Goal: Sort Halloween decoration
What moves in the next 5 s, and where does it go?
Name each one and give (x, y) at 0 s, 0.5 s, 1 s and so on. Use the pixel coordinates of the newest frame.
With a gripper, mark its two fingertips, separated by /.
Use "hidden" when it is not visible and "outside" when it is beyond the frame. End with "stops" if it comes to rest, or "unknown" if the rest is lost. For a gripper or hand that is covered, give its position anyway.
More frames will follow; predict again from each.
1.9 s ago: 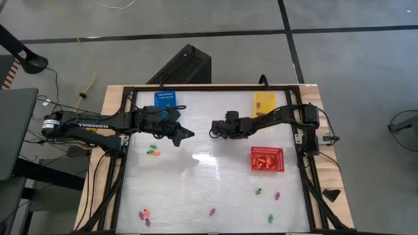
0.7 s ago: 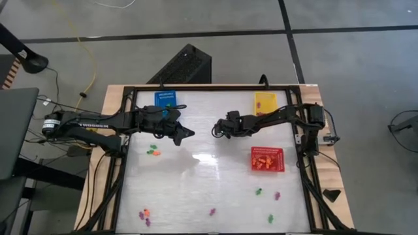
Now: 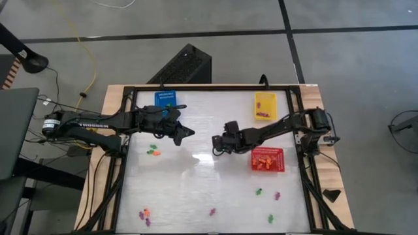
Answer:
green toy: hidden hidden (189, 110) (185, 121) hidden hidden hidden hidden (165, 127) (165, 114) (168, 110)
robot's left gripper: (194, 132)/(195, 133) (196, 129)/(196, 129) (183, 100)/(182, 100) (178, 95)/(178, 95) (155, 88)/(155, 88) (157, 94)/(157, 94) (162, 94)/(161, 95) (169, 94)/(169, 94) stops
robot's right gripper: (223, 134)/(223, 134) (205, 127)/(205, 127) (192, 107)/(192, 107) (165, 106)/(165, 106) (168, 115)/(172, 111) (179, 121)/(186, 115) (182, 125)/(188, 119) (185, 131)/(185, 131) (176, 125)/(176, 125) (165, 114)/(166, 114) (169, 110)/(169, 110)

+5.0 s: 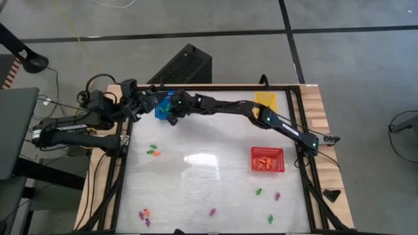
orange toy: (146, 213) (146, 213) (146, 213) (146, 213) (146, 213) (146, 213) (146, 213) hidden hidden (173, 200) (227, 167)
robot's left gripper: (166, 94)/(166, 94) (167, 99)/(167, 99) (151, 153)/(151, 153) (148, 200)/(147, 204) (146, 203)/(142, 212) (151, 205)/(147, 215) (149, 208)/(146, 217) (144, 210)/(141, 220) (140, 218)/(140, 219) (166, 203)/(166, 204) (228, 167)/(228, 168)
robot's right gripper: (169, 110)/(169, 110) (167, 112)/(172, 106) (212, 100)/(218, 90) (231, 92)/(240, 82) (263, 101)/(274, 93) (281, 105)/(292, 101) (283, 105)/(294, 101) (283, 105)/(294, 101) (283, 106)/(293, 102) (283, 106)/(293, 102) (287, 107)/(297, 102)

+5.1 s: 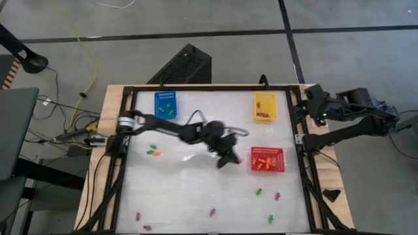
orange toy: (240, 160) (263, 159) (266, 160) stops
purple toy: (212, 211) (212, 211) (212, 211) (212, 211) (212, 211) hidden hidden hidden hidden (259, 168) (261, 149)
robot's left gripper: (240, 162)/(240, 162) (263, 159)/(263, 160) (264, 153)/(266, 160) (232, 174)/(233, 183) (237, 187)/(240, 199) (216, 198)/(225, 205) (213, 207)/(221, 214) (208, 209)/(216, 216) (214, 217)/(214, 217) (256, 185)/(256, 185) (264, 121)/(264, 121)
robot's right gripper: (289, 106)/(299, 101) (301, 103)/(309, 99) (300, 104)/(309, 100) (300, 104)/(308, 100) (285, 119)/(292, 113) (293, 126)/(296, 118) (309, 123)/(308, 118) (315, 121)/(313, 116) (321, 117)/(319, 112) (313, 111)/(311, 107) (289, 105)/(288, 101)

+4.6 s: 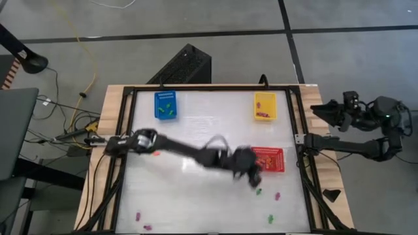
purple toy: (259, 168) (261, 144) (263, 119) (265, 110) stops
robot's left gripper: (262, 170)/(262, 170) (262, 113)/(262, 113) (261, 108)/(261, 108) (262, 114)/(262, 114) (264, 107)/(268, 109) (263, 105)/(263, 107) (207, 94)/(210, 99) (164, 113)/(167, 117) (157, 122)/(160, 127) stops
robot's right gripper: (308, 111)/(306, 106) (284, 106)/(283, 102) (278, 103)/(277, 98) (279, 104)/(278, 99) (278, 107)/(277, 102) (262, 125)/(263, 120) (232, 148)/(230, 138) (179, 153)/(178, 142) (158, 151)/(159, 140) (157, 160)/(158, 149) (156, 157)/(158, 148)

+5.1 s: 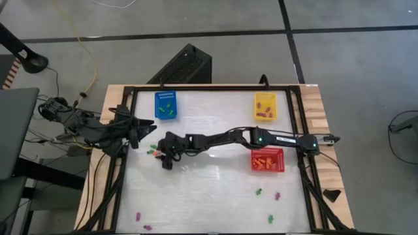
orange toy: (157, 153) (161, 153) (165, 152) (169, 149) hidden hidden (264, 157) stops
robot's left gripper: (155, 121)/(157, 126) (154, 119)/(156, 124) (153, 117)/(156, 122) (151, 112)/(155, 117) (151, 111)/(154, 116) (156, 116)/(160, 122) (161, 121)/(165, 126) stops
robot's right gripper: (157, 155)/(158, 147) (161, 154)/(161, 152) (163, 155)/(164, 153) (173, 147)/(174, 145) (216, 130)/(217, 128) (261, 137)/(262, 135) (265, 158)/(266, 157) (258, 168)/(265, 160) (263, 190)/(266, 179) (256, 200)/(256, 188) (260, 205)/(258, 193)

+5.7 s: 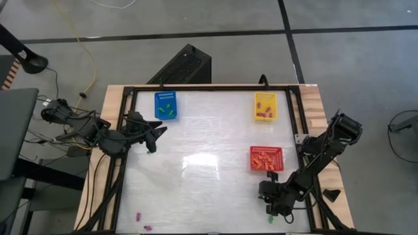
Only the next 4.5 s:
robot's left gripper: (164, 122)/(168, 127) (164, 117)/(168, 122) (167, 115)/(171, 119) (169, 110)/(173, 114) (165, 102)/(167, 107) (166, 104)/(168, 109) (166, 105)/(169, 112) stops
robot's right gripper: (262, 202)/(262, 197) (258, 201)/(258, 200) (220, 151)/(220, 150) (183, 119)/(183, 117) (165, 108)/(166, 107) (163, 109)/(167, 102) (209, 128)/(211, 119) (167, 153)/(168, 144) (153, 152)/(154, 142) (156, 148)/(157, 139)

